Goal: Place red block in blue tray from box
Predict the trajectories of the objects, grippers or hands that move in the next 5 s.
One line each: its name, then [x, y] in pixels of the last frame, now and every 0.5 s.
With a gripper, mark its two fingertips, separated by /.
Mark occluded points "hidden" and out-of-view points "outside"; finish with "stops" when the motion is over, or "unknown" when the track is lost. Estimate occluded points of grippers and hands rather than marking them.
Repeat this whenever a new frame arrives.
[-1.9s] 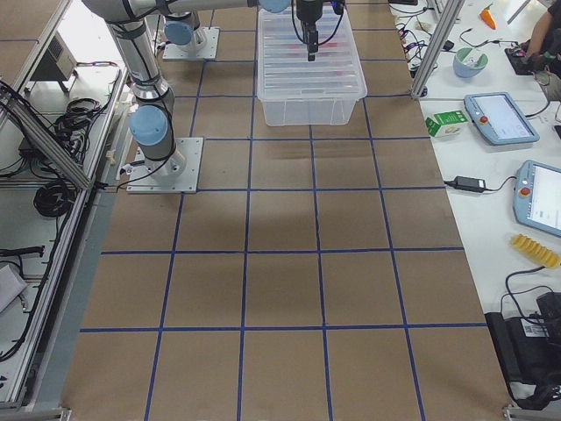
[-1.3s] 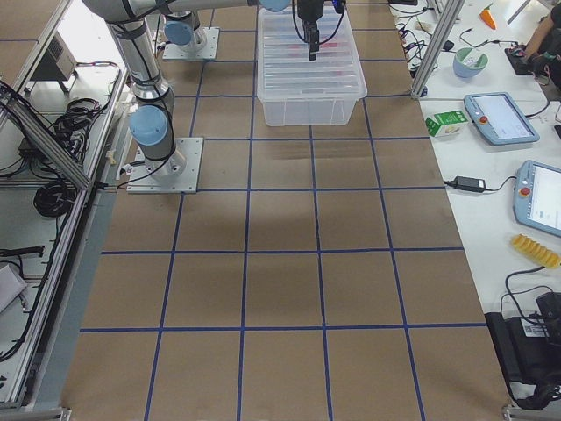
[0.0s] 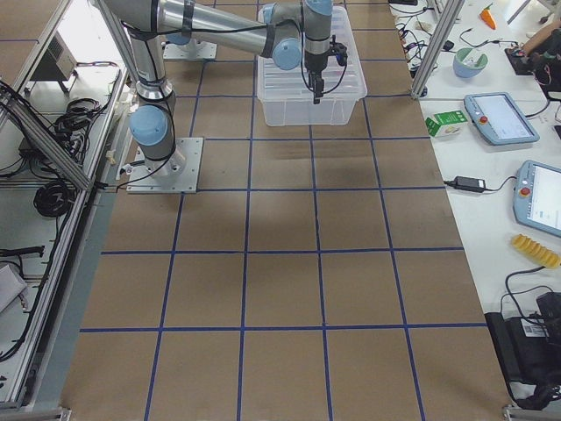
clear plastic box lid: [309, 52] [311, 61] [312, 69] [312, 77] [312, 84] stops
robot's left gripper: outside outside outside outside [304, 9]/[303, 20] [302, 26]/[301, 37] [298, 33]/[299, 43] [295, 37]/[297, 48] [293, 42]/[295, 53] [294, 47]/[296, 58] [296, 50]/[298, 59]
robot's right gripper: [312, 87]/[316, 103] [310, 100]/[315, 113] [315, 114]/[321, 127] [317, 131]/[323, 146] [316, 133]/[322, 148] [317, 121]/[323, 137] [310, 70]/[315, 88] [312, 51]/[314, 69] stops

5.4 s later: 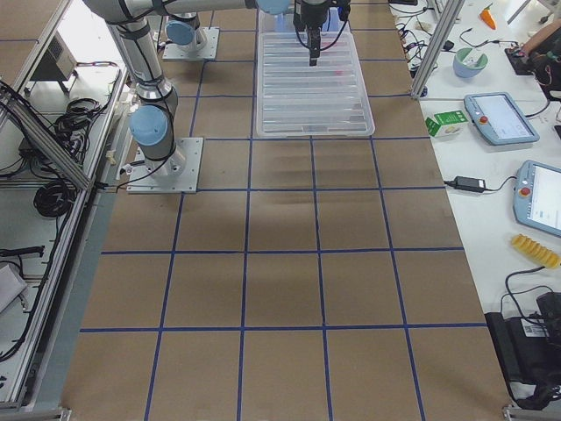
clear plastic box lid: [312, 84] [312, 84] [312, 84] [312, 84] [312, 84] [312, 84] [312, 84] [312, 83] [312, 73] [312, 65] [311, 61]
robot's left gripper: [300, 50]/[300, 54] [308, 25]/[309, 29] outside outside/[311, 1] [311, 19]/[311, 22] [311, 19]/[311, 23] outside/[317, 1] outside outside outside outside
robot's right gripper: [311, 47]/[313, 65] [310, 47]/[312, 65] [310, 47]/[312, 65] [310, 48]/[312, 66] [313, 59]/[317, 77] [310, 99]/[312, 120] [305, 130]/[307, 152] [303, 142]/[305, 164] [305, 134]/[306, 156] [308, 115]/[310, 134] [308, 108]/[311, 127]

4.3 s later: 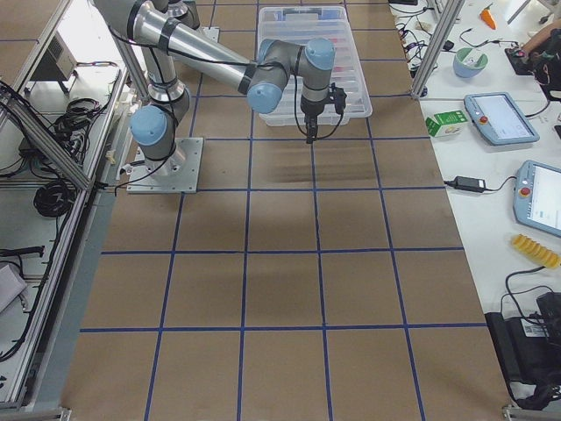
clear plastic box lid: [312, 68] [311, 63] [311, 58] stops
robot's right gripper: [308, 122]/[309, 143] [308, 109]/[311, 128] [311, 106]/[314, 124] [315, 66]/[319, 84] [301, 42]/[304, 59] stops

